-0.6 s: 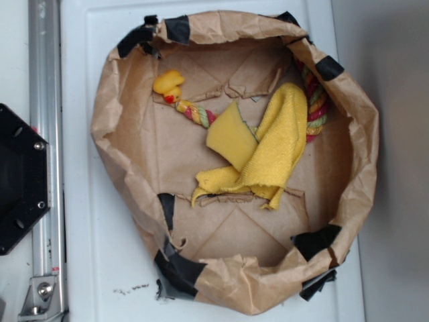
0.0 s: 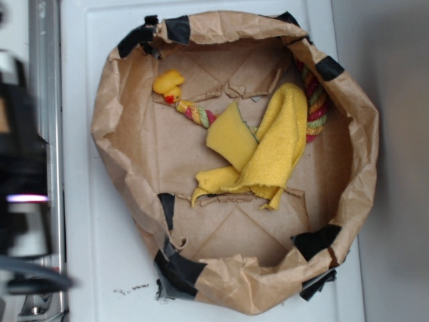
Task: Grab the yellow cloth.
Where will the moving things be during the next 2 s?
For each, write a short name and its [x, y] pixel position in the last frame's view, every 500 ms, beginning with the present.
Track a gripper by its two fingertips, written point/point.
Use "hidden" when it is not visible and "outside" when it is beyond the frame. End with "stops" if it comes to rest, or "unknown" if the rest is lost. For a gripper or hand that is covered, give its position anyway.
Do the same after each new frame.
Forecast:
yellow cloth: [268, 153] [268, 153] [268, 153] [266, 157] [254, 175]
black robot gripper: outside [203, 110]/[241, 169] [263, 124]/[320, 178] [257, 146]/[304, 185] [253, 153]/[274, 170]

